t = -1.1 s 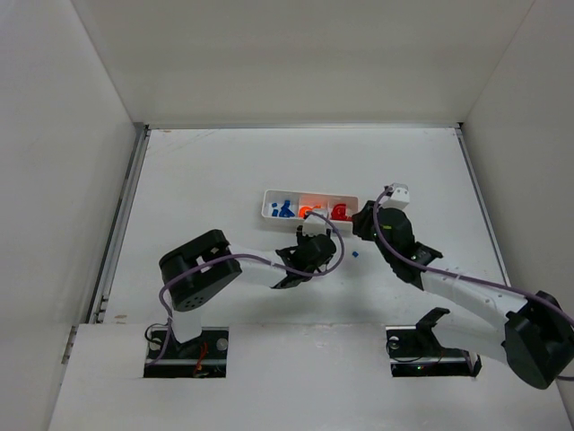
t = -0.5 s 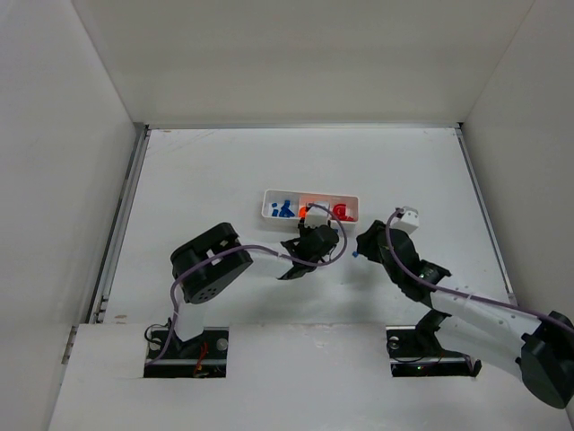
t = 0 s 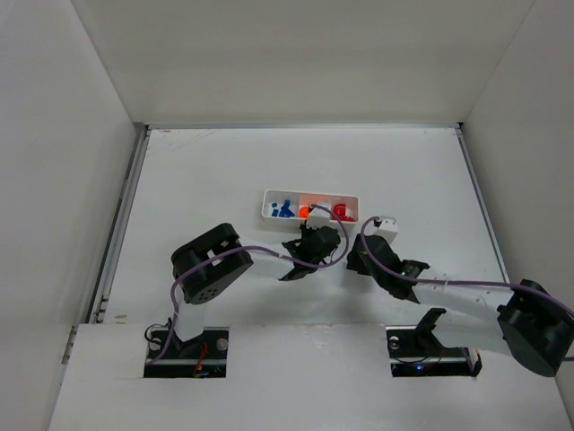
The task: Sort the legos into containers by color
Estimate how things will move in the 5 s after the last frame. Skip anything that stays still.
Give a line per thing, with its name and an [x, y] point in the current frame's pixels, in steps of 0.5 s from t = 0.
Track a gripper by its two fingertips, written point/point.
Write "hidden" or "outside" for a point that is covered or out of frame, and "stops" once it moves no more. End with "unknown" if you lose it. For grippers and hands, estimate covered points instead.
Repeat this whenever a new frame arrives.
small blue lego: hidden hidden [335, 231] [335, 231] [335, 231] hidden hidden hidden [292, 211] stops
robot's left gripper: [318, 236]/[323, 237] [306, 228]/[311, 229] [287, 216]/[292, 216] [278, 211]/[283, 211] [274, 212]/[281, 211] [266, 207]/[276, 205] [254, 229]/[263, 227] [303, 249]/[315, 251] [326, 241]/[338, 242] [327, 231]/[338, 231] [330, 228]/[335, 228]
robot's right gripper: [348, 256]/[361, 258] [348, 250]/[361, 252] [346, 250]/[356, 251] [345, 249]/[348, 249] [335, 245]/[338, 245] [311, 220]/[314, 220] [282, 209]/[292, 209] [310, 201]/[315, 201] [344, 209]/[350, 209] [348, 208]/[354, 208] [349, 208]/[355, 208]

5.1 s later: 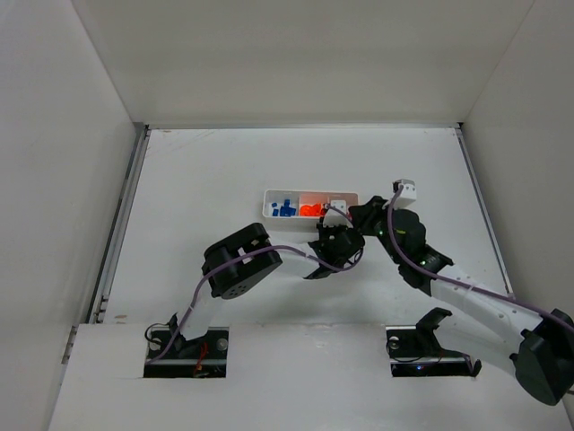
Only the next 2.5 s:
robot's left gripper: [330, 228]/[335, 228] [321, 246]/[326, 246] [273, 210]/[278, 209] [273, 205]/[279, 204] [255, 204]/[284, 198] [207, 227]/[235, 211]
robot's right gripper: [349, 208]/[355, 208] [362, 214]/[368, 215] [380, 211]/[389, 215] [380, 211]/[388, 216] [380, 211]/[389, 215] [381, 208]/[394, 215]

